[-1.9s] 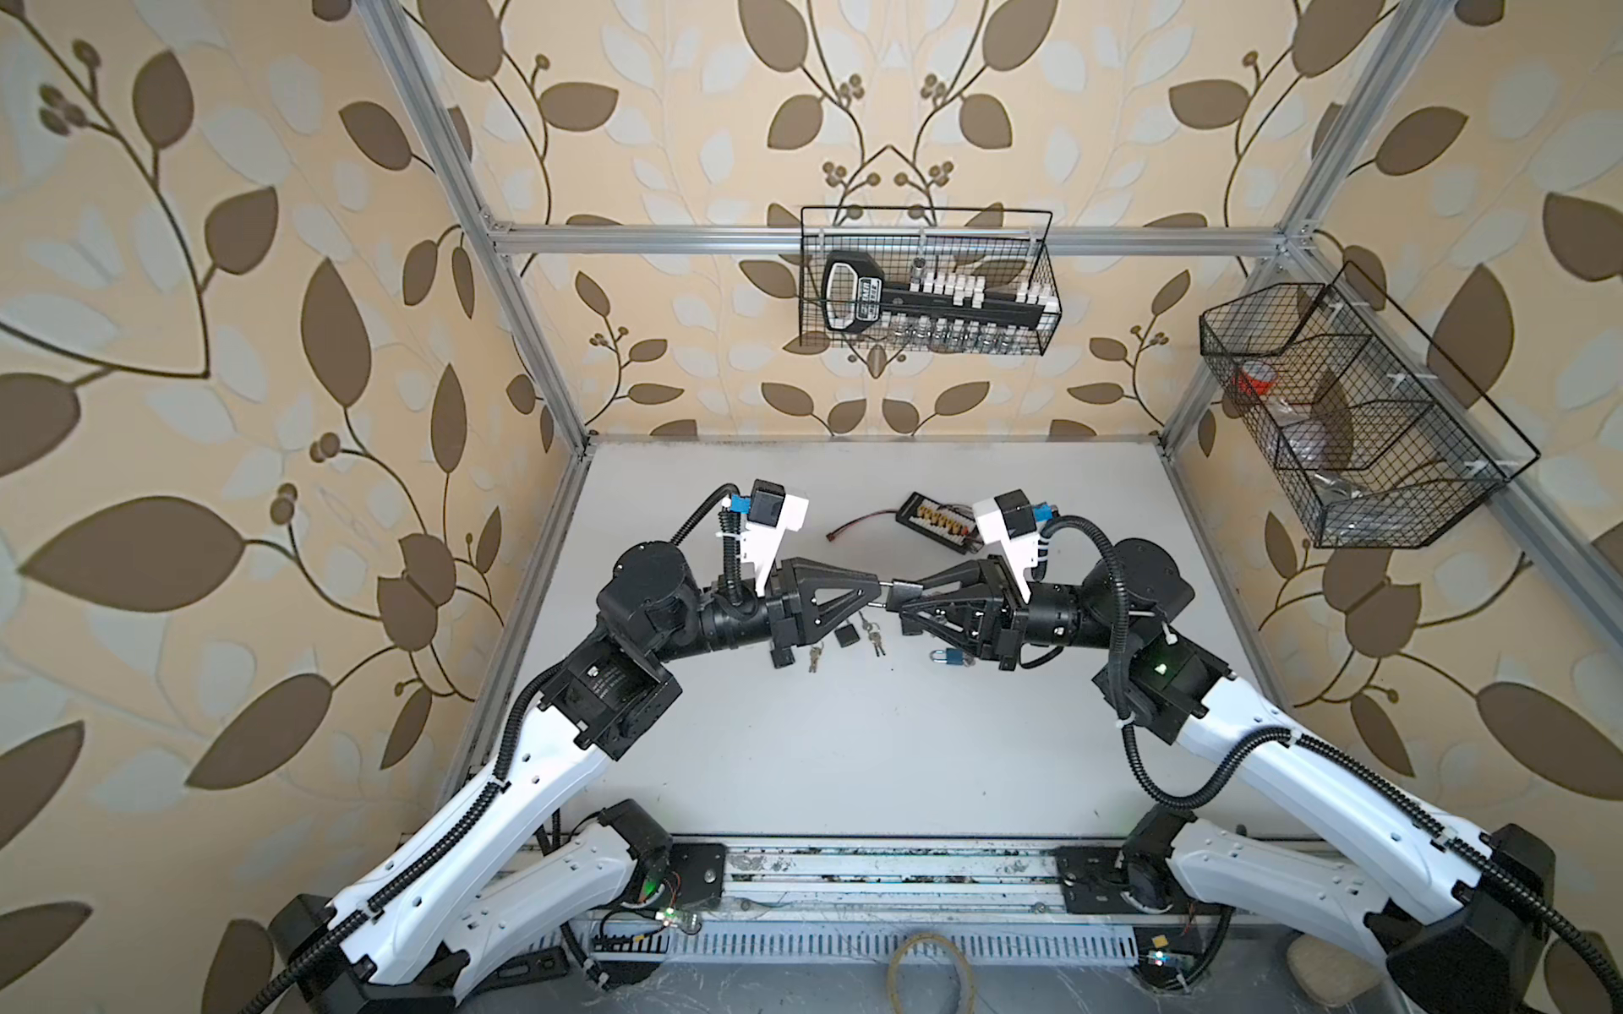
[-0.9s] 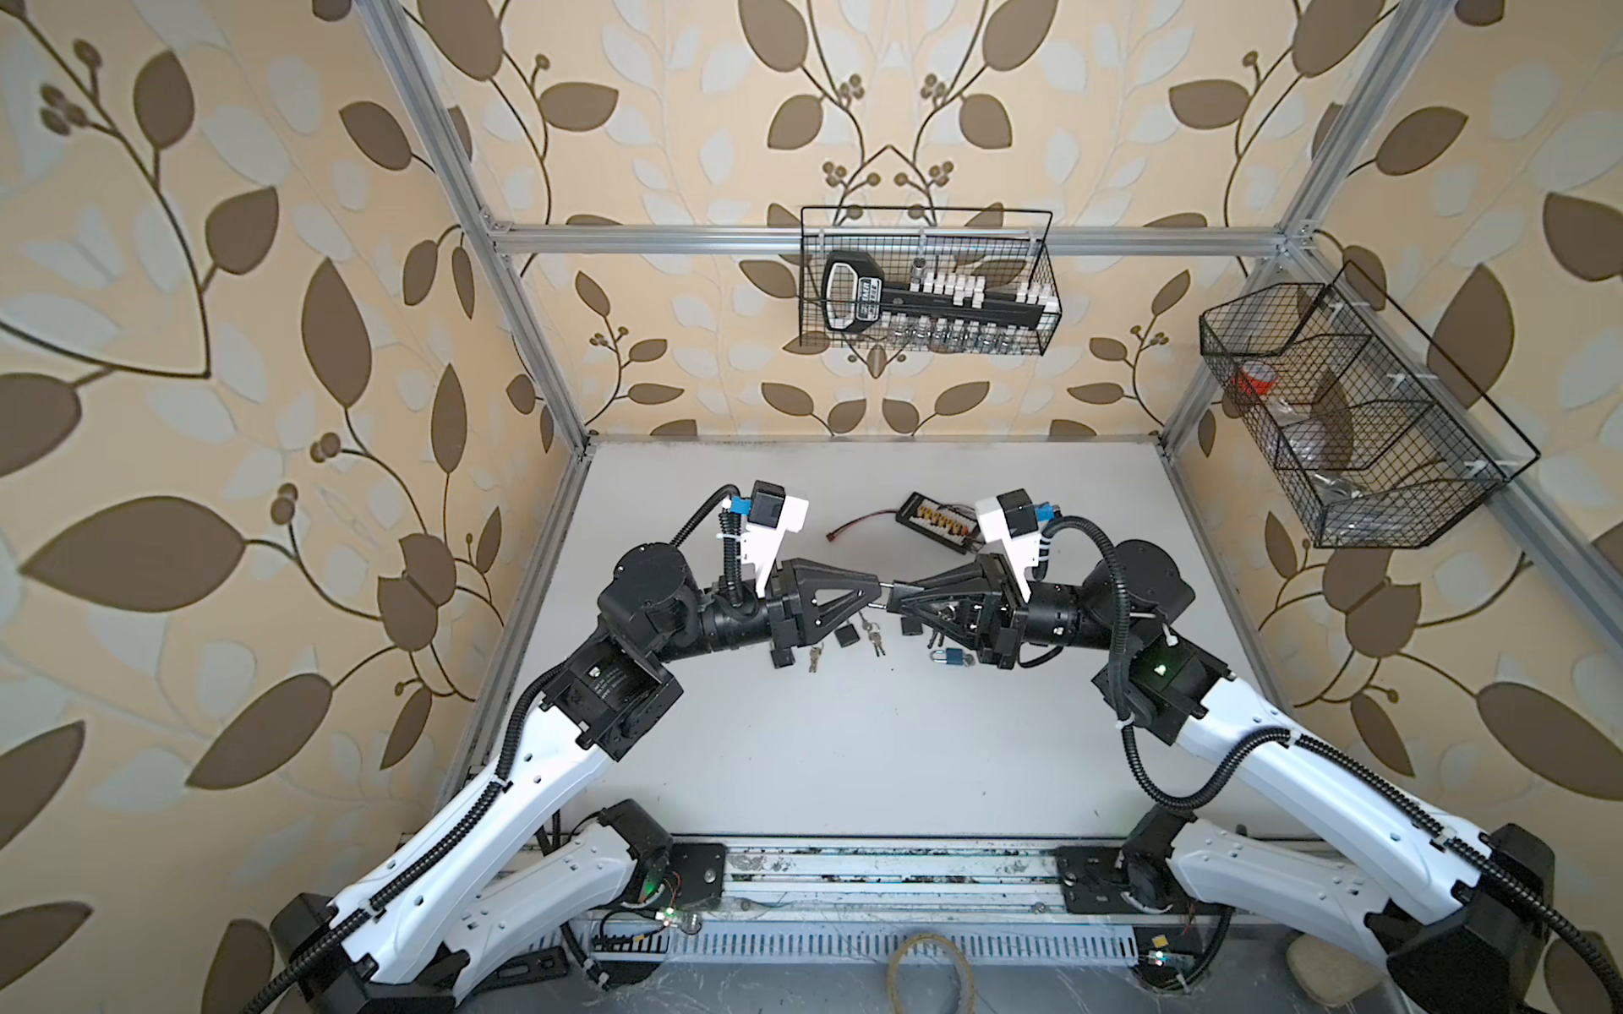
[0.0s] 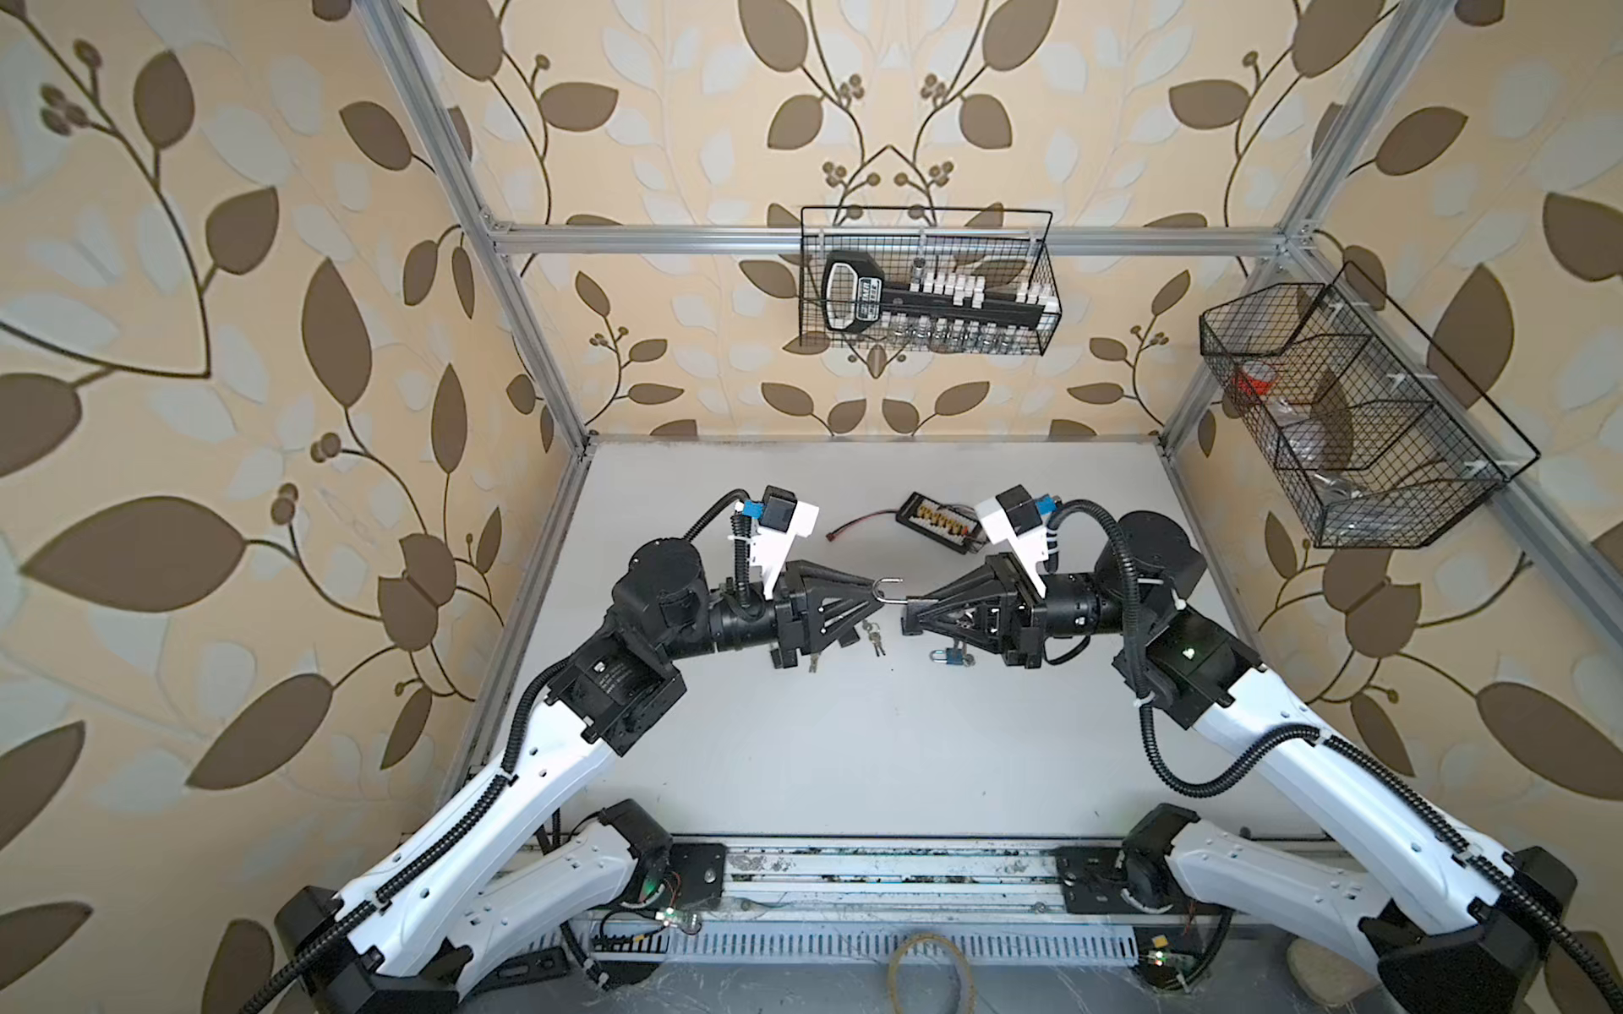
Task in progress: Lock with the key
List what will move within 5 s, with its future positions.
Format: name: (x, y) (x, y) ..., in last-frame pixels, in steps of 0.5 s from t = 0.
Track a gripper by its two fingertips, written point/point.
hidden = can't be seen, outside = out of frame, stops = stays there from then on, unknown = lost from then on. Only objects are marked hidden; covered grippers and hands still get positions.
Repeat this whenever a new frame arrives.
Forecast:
robot's left gripper: (875, 587)/(881, 598) (867, 589)/(875, 604) (880, 589)/(882, 595) (885, 587)/(889, 598) (887, 585)/(894, 602) (893, 593)/(897, 603) (893, 593)/(896, 602) (894, 596)/(895, 599) (900, 598)/(901, 600) (919, 584)/(920, 586) (923, 597)/(924, 599)
robot's right gripper: (917, 615)/(916, 610) (921, 600)/(921, 595) (909, 613)/(909, 609) (916, 615)/(915, 609) (918, 612)/(917, 607) (920, 607)/(920, 601) (924, 604)/(923, 598) (924, 603)/(923, 597) (923, 602)/(923, 596) (931, 594)/(931, 588) (946, 601)/(945, 596)

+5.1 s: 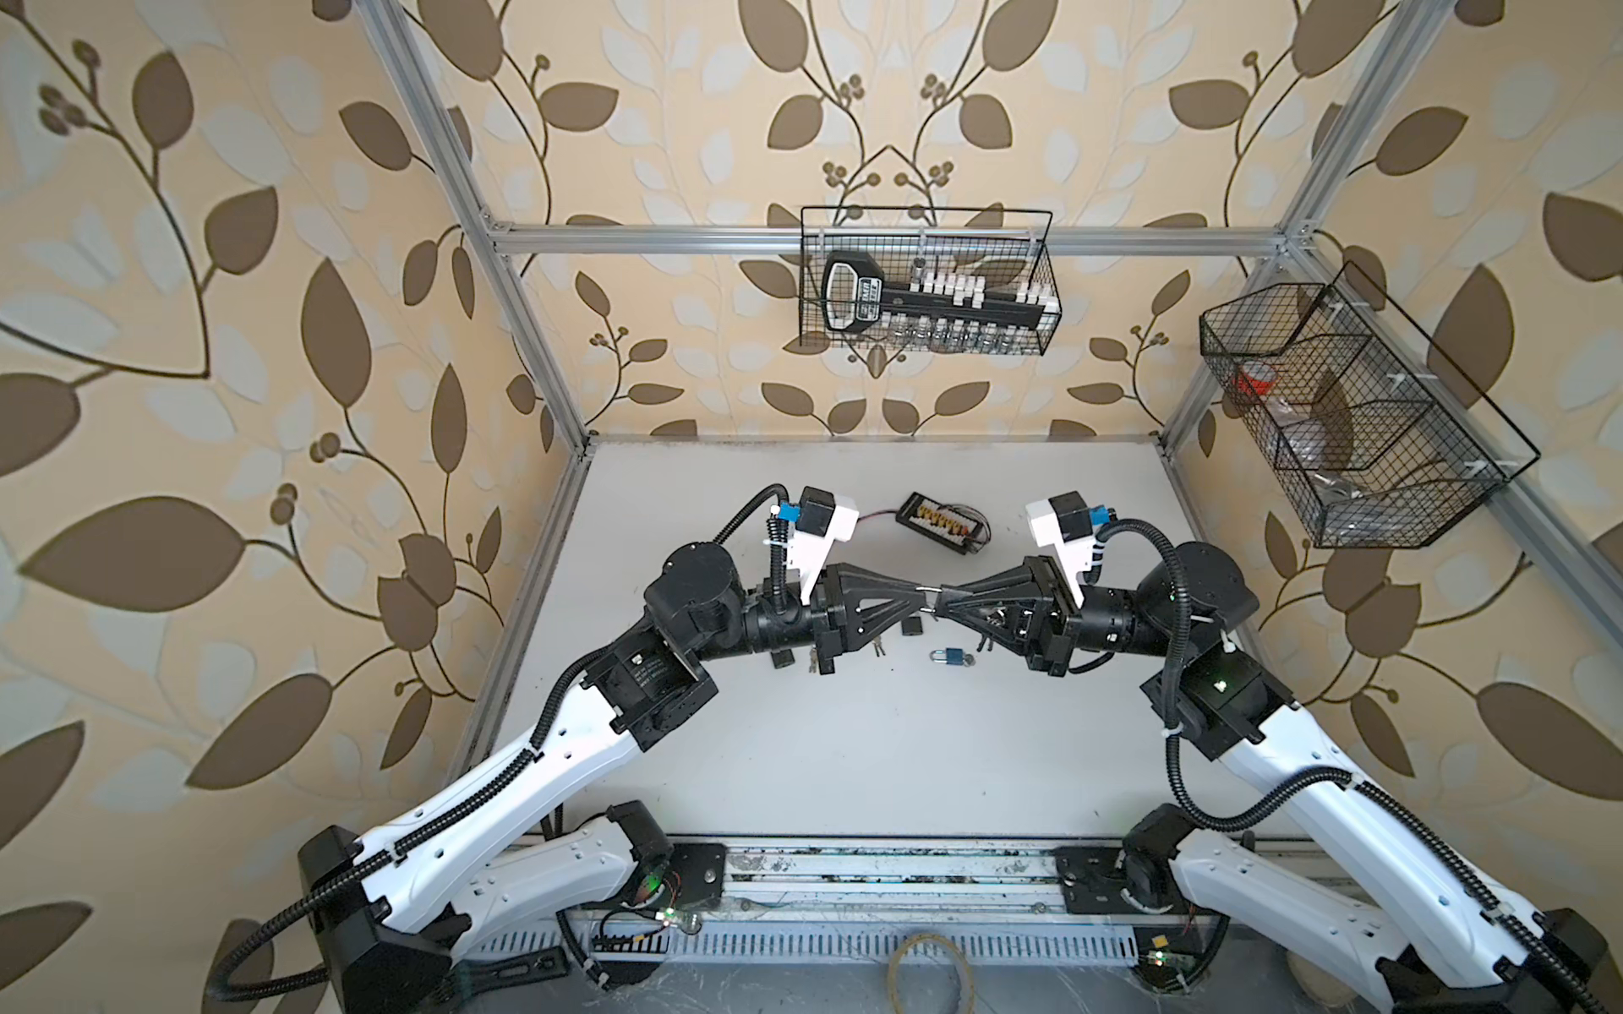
black padlock: (936, 598) (943, 578) (921, 621) (921, 624) (919, 624) (910, 619) (912, 594) (949, 610) (965, 613) stops
bunch of silver keys: (984, 631) (981, 613) (959, 641) (959, 641) (959, 640) (961, 631) (1000, 621) (1038, 617) stops
robot's left gripper: (924, 598)/(925, 601) (938, 581)/(939, 583) (908, 614)/(909, 616) (906, 616)/(907, 618) (910, 618)/(910, 620) (904, 618)/(905, 620) (889, 581)/(890, 583) (949, 603)/(951, 604) (969, 598)/(971, 599) stops
robot's right gripper: (948, 602)/(947, 596) (943, 585)/(942, 578) (971, 592)/(974, 559) (974, 625)/(966, 603) (966, 631)/(961, 619) (966, 624)/(966, 623) (1008, 603)/(1008, 603) (1053, 612)/(1054, 612) (1047, 610)/(1047, 610) stops

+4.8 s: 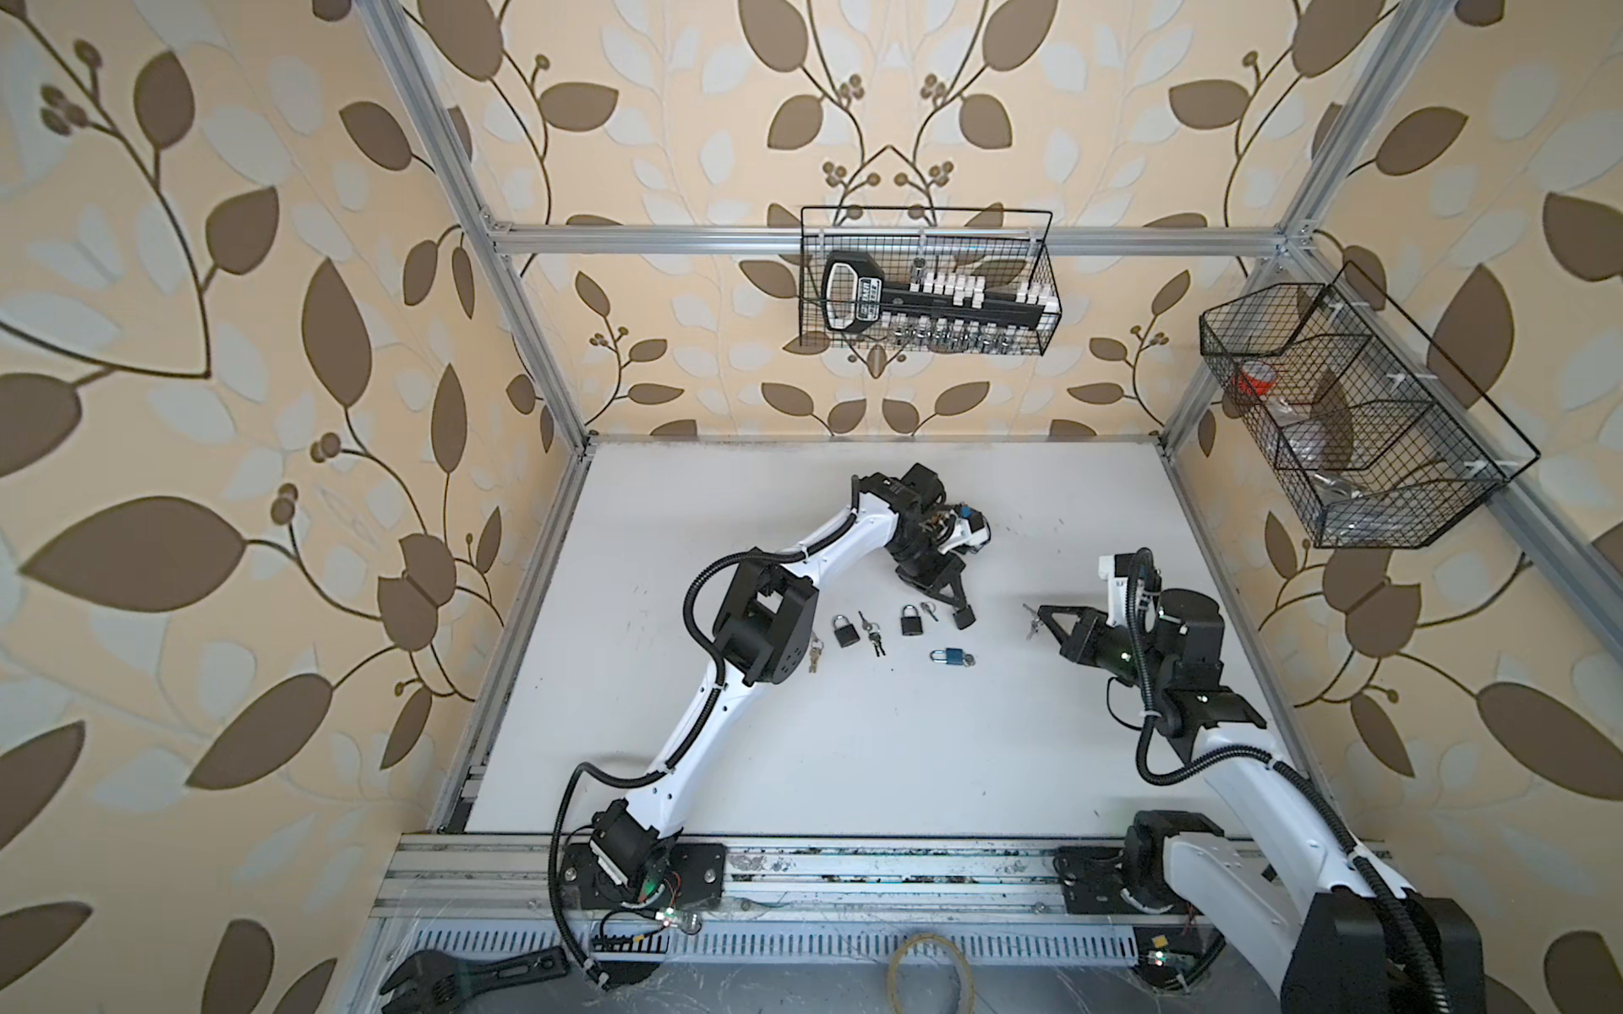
bunch of silver keys: (1032, 621) (1030, 621) (1025, 620) (1010, 625) (997, 618) (991, 603) hidden hidden hidden hidden hidden
small silver keys: (976, 659) (976, 659) (976, 659) (976, 659) (976, 659) (976, 659) hidden hidden hidden hidden (934, 669)
robot's left gripper: (964, 604)/(966, 604) (963, 602)/(969, 605) (956, 591)/(973, 599) (942, 543)/(969, 553) (896, 563)/(929, 573) (850, 620)/(885, 630) (829, 662)/(863, 667) (828, 661)/(861, 665) (826, 659)/(860, 663) (815, 658)/(850, 663) (822, 606)/(859, 622)
robot's right gripper: (1041, 610)/(1042, 611) (1040, 611)/(1040, 611) (1041, 610)/(1041, 611) (1012, 618)/(1013, 618) (1001, 602)/(1003, 603) (974, 603)/(990, 604) (936, 643)/(963, 641) (927, 671)/(953, 666) (929, 672)/(952, 665) (936, 671)/(946, 666) (922, 626)/(929, 619)

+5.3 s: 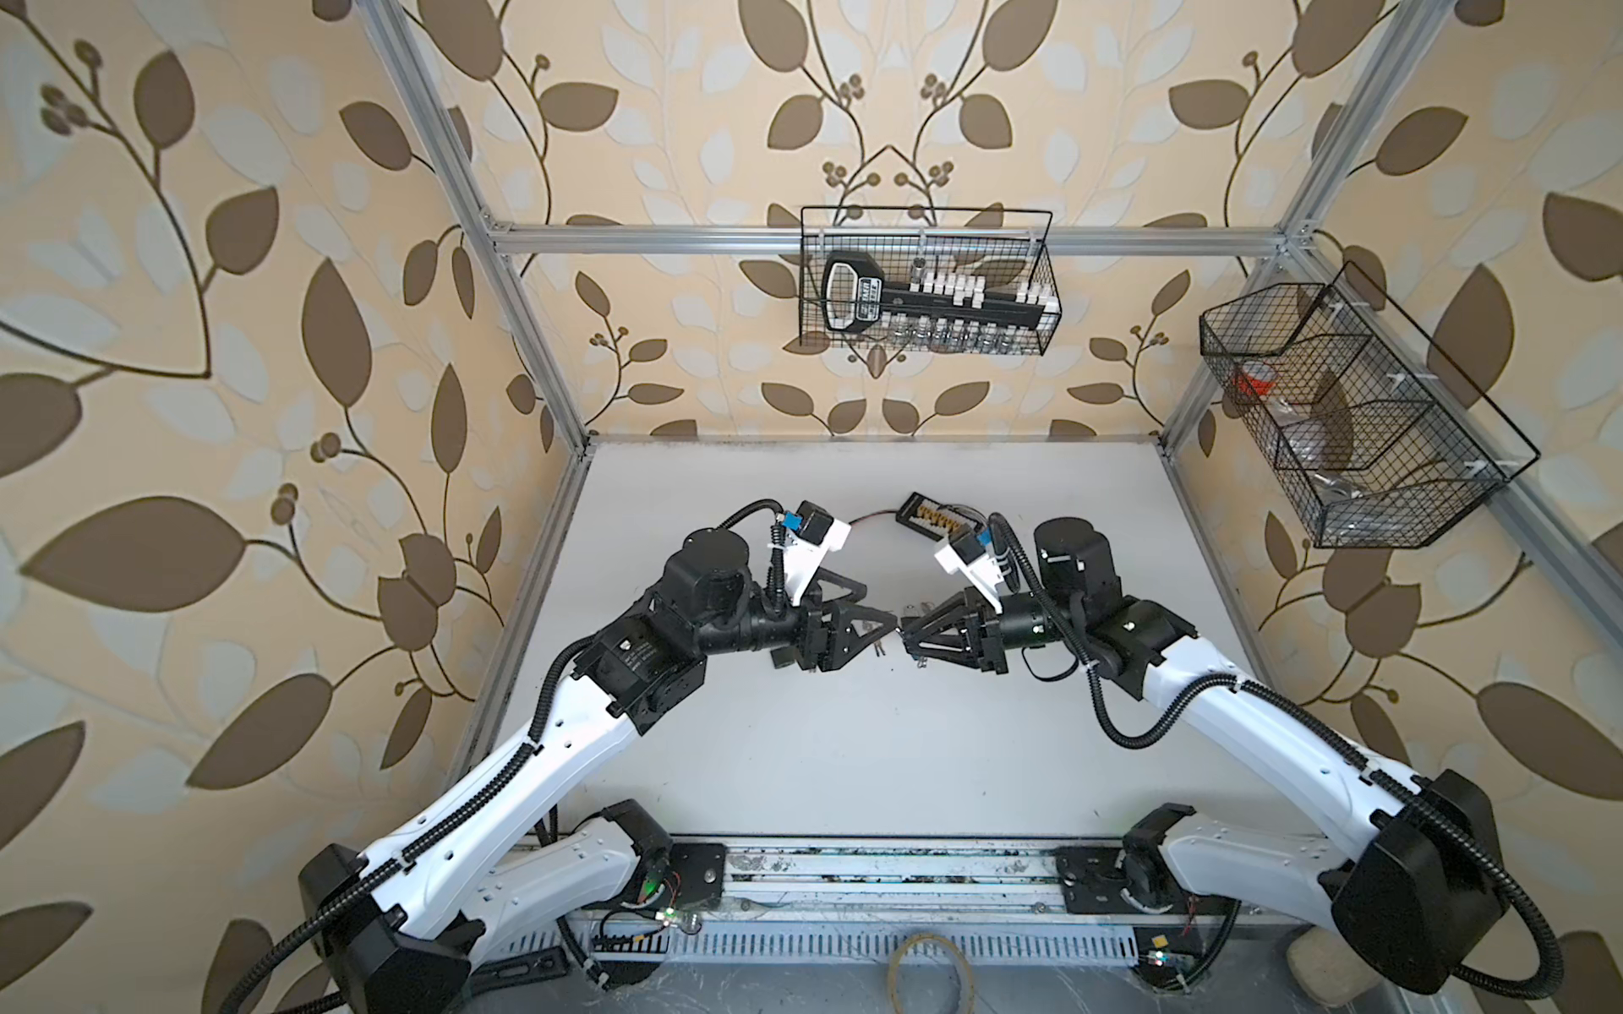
robot's left gripper: (867, 593)/(894, 623) (905, 627)/(915, 651) (909, 637)/(911, 642) (909, 634)/(910, 636) (901, 598)/(902, 600) (903, 585)/(904, 586) (899, 587)/(904, 593) (891, 603)/(903, 627) (896, 619)/(901, 630) (900, 626)/(901, 628) (909, 615)/(911, 617)
robot's right gripper: (907, 643)/(907, 635) (913, 653)/(910, 644) (917, 649)/(913, 640) (916, 645)/(913, 635) (934, 619)/(941, 583) (912, 597)/(916, 584) (907, 607)/(908, 602) (926, 626)/(925, 621) stops

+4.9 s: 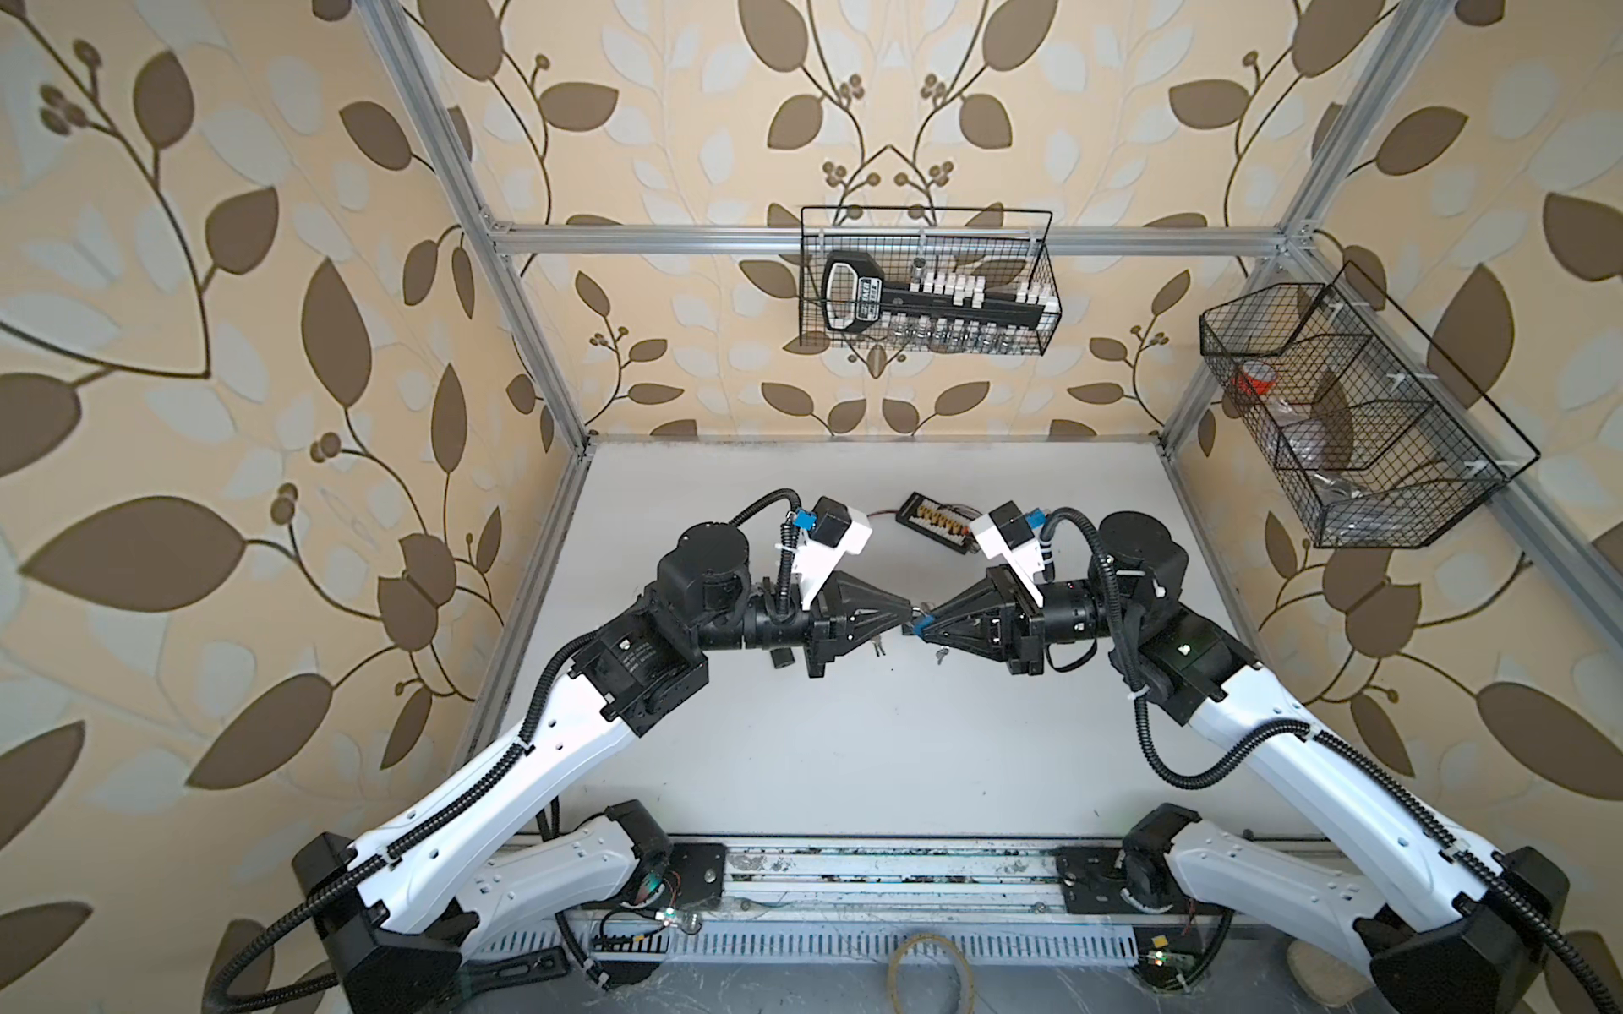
blue padlock: (916, 624) (919, 627) (920, 632) (921, 632) (917, 630) (915, 630) (920, 618) (937, 617) (930, 618) (901, 590) (917, 590)
small silver keys: (941, 651) (946, 651) (947, 651) (947, 649) (943, 645) (961, 634) (1021, 599) (1051, 596) (1052, 603) (1052, 601) hidden
robot's left gripper: (913, 614)/(914, 616) (901, 619)/(912, 644) (915, 632)/(916, 635) (908, 625)/(908, 627) (908, 624)/(909, 626) (895, 623)/(896, 625) (915, 614)/(917, 615) (938, 610)/(940, 611) (928, 614)/(930, 615) (894, 581)/(896, 581) (908, 584)/(909, 585)
robot's right gripper: (922, 630)/(921, 625) (928, 634)/(927, 629) (925, 641)/(924, 637) (942, 663)/(937, 634) (939, 643)/(938, 634) (948, 652)/(948, 651) (1034, 597)/(1035, 597) (1055, 580)/(1056, 580) (1052, 593)/(1063, 594) (1005, 553)/(1026, 546) (943, 626)/(935, 595)

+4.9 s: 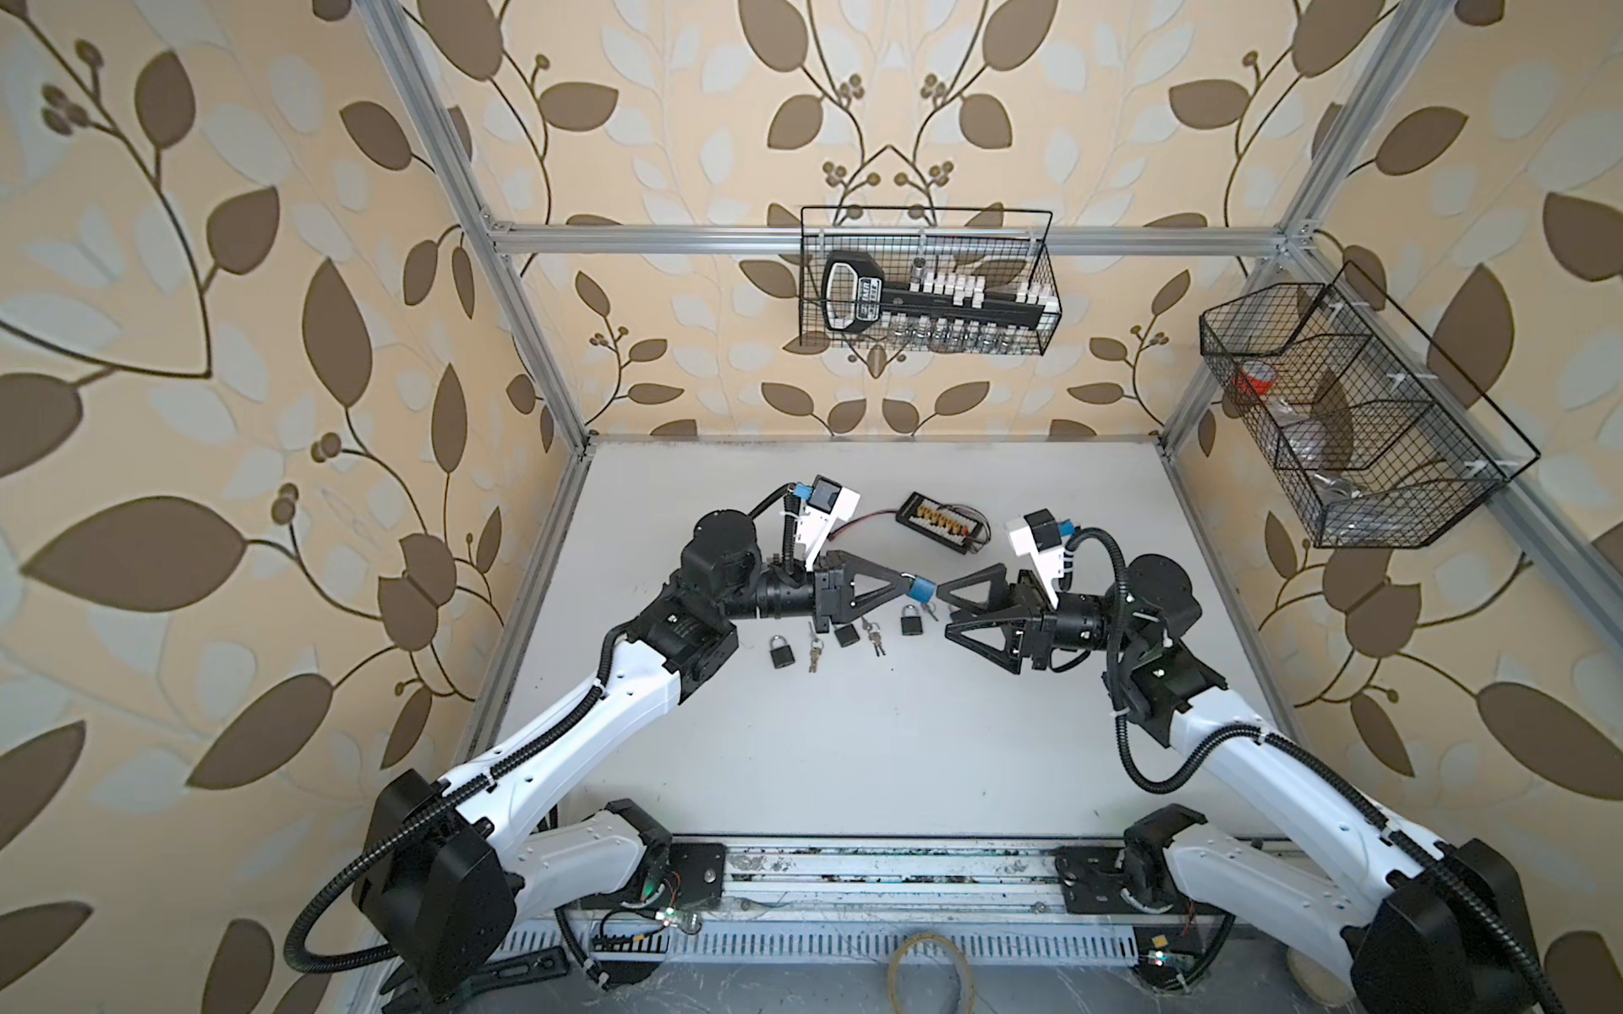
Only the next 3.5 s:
blue padlock: (916, 588) (921, 594) (950, 593) (1037, 600) (1032, 602) stops
robot's left gripper: (907, 583)/(907, 584) (912, 590)/(912, 591) (859, 563)/(901, 584) (788, 589)/(847, 601) (775, 594)/(835, 606) (753, 599)/(817, 607) (668, 622)/(737, 624) (652, 611)/(716, 615)
robot's right gripper: (947, 627)/(938, 593) (929, 602)/(926, 589) (984, 563)/(985, 562) (1047, 593)/(1050, 594) (1031, 600)/(1034, 601) (1040, 589)/(1051, 595) (1098, 548)/(1154, 571) (1070, 581)/(1132, 589)

